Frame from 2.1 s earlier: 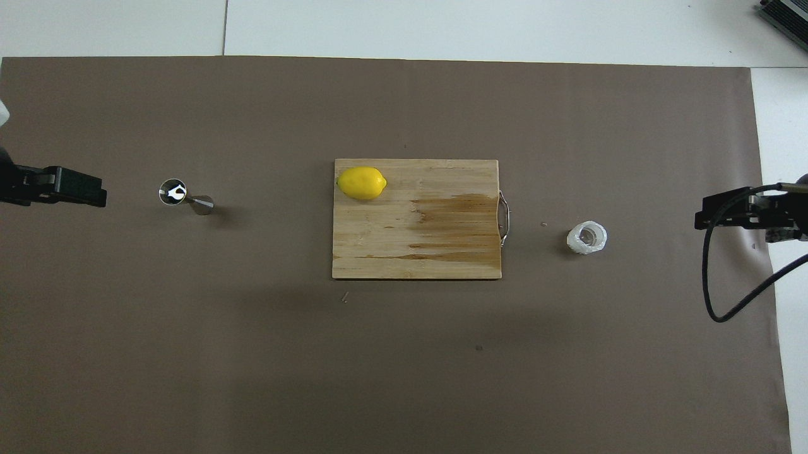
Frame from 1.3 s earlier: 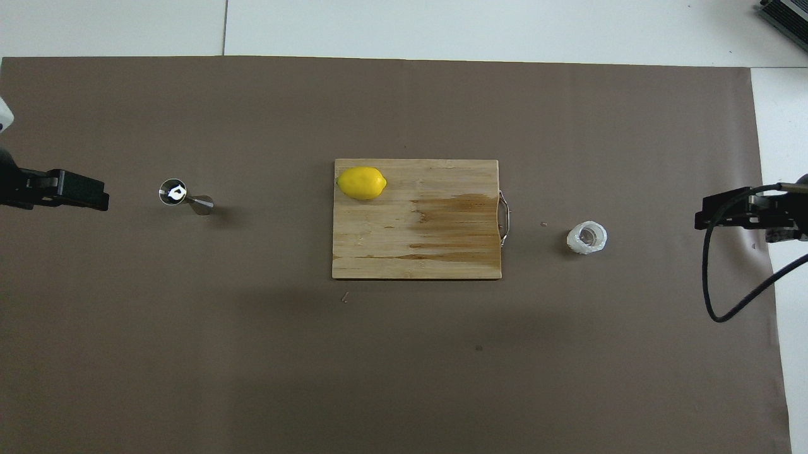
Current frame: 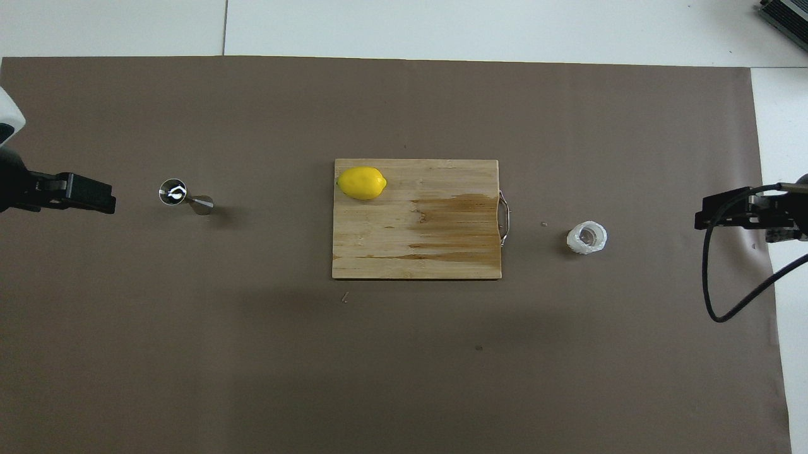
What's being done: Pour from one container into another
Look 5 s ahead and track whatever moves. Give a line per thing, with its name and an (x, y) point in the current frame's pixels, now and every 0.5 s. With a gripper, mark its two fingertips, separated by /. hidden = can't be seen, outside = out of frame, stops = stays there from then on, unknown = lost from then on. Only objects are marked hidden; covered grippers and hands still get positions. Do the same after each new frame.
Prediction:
robot's left gripper: (106, 204)/(36, 203) (116, 193)/(48, 193) (142, 194)/(93, 209) (157, 206)/(122, 243) (163, 183)/(137, 229) (164, 153)/(150, 203) (170, 163)/(155, 212) (174, 176)/(157, 224) (181, 182)/(165, 228) (185, 184)/(168, 230) (187, 186)/(170, 230)

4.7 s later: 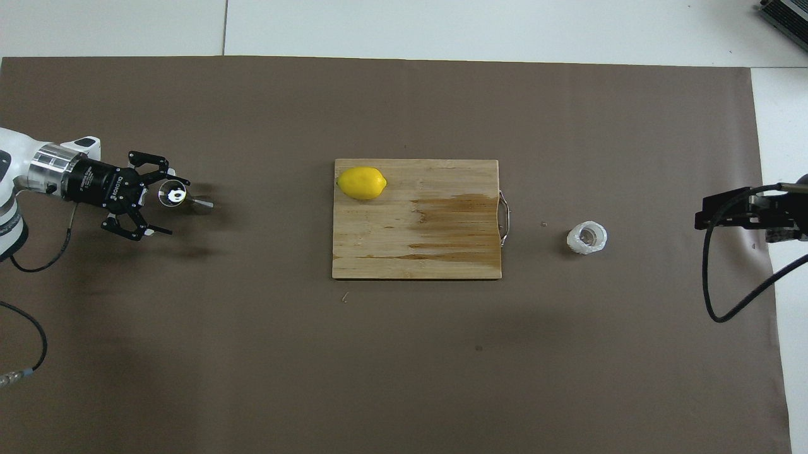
steel jigger: (186, 197) (184, 198) (184, 200) (184, 203) (186, 204) (192, 198) (221, 186) (283, 175) (352, 171) (411, 176) (451, 188)
robot's left gripper: (186, 185)/(169, 230) (186, 187)/(171, 229) (184, 188)/(170, 227) (185, 194)/(175, 223) (187, 198)/(178, 222) (194, 192)/(185, 217) (214, 178)/(205, 204) (284, 161)/(277, 188) (361, 156)/(356, 182) (419, 157)/(419, 182) (461, 173)/(467, 196)

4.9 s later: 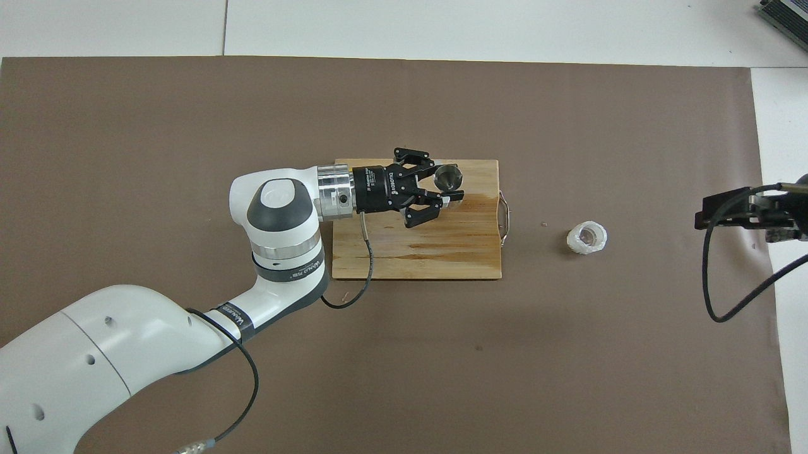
steel jigger: (448, 184) (460, 199) (466, 208) stops
robot's left gripper: (454, 167)/(460, 190) (473, 189)/(480, 212) (471, 192)/(478, 215) (471, 193)/(479, 215) (463, 185)/(476, 221) (460, 182)/(474, 224) (467, 174)/(480, 221) (452, 152)/(460, 206) (409, 132)/(409, 190) (384, 145)/(364, 193) (363, 165)/(324, 195)

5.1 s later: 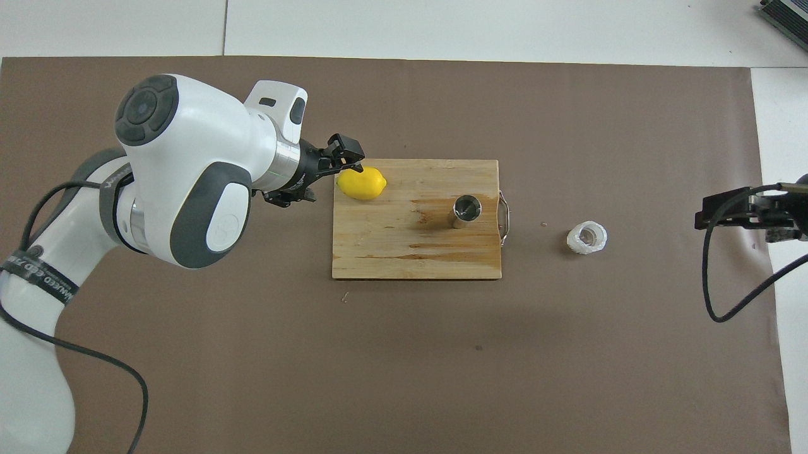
small clear glass: (587, 237) (587, 237) (587, 237) (587, 237) (587, 237) (587, 237) (587, 237) (587, 237) (586, 237) (581, 236) (565, 224)
robot's left gripper: (356, 166)/(313, 193) (302, 175)/(245, 193) (193, 189)/(126, 197) (159, 200)/(93, 201) (128, 202)/(59, 204) (120, 203)/(50, 205) stops
robot's right gripper: (768, 233)/(701, 221) (768, 233)/(701, 222) (766, 240)/(699, 235) (717, 227)/(675, 260) (685, 213)/(670, 256) (641, 205)/(634, 248) (604, 213)/(602, 255) (586, 214)/(587, 256) (580, 217)/(582, 257) (573, 225)/(575, 248) (557, 213)/(558, 237)

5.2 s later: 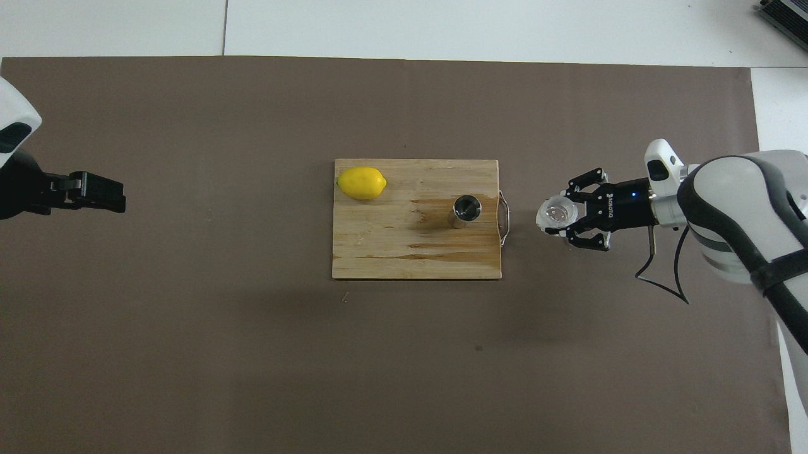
small clear glass: (555, 214) (542, 205) (517, 204) (501, 204) (492, 203) (485, 204) stops
robot's right gripper: (547, 204)/(547, 229) (538, 197)/(535, 222) (513, 193)/(507, 218) (506, 193)/(501, 219) (501, 190)/(497, 217) (496, 190)/(492, 217) (498, 187)/(496, 215) (493, 186)/(491, 214) (499, 184)/(497, 212) stops

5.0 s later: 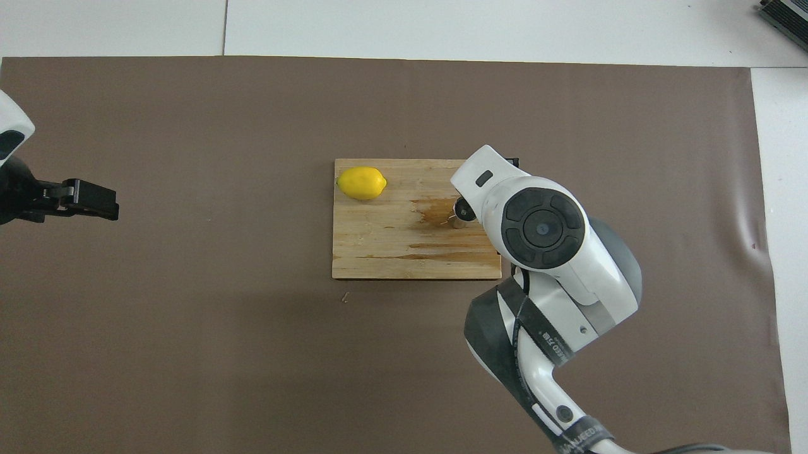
small clear glass: (481, 206) (484, 206) (485, 208) (500, 198) (543, 195) (573, 205) (577, 221) stops
robot's right gripper: (502, 186)/(501, 215) (504, 187)/(503, 215) (497, 191)/(494, 219) (507, 183)/(504, 210) (541, 176)/(539, 203) (572, 194)/(569, 219) (568, 209)/(565, 231) (576, 203)/(572, 239) (600, 197)/(594, 242) (621, 216)/(600, 251) (652, 232)/(610, 250)

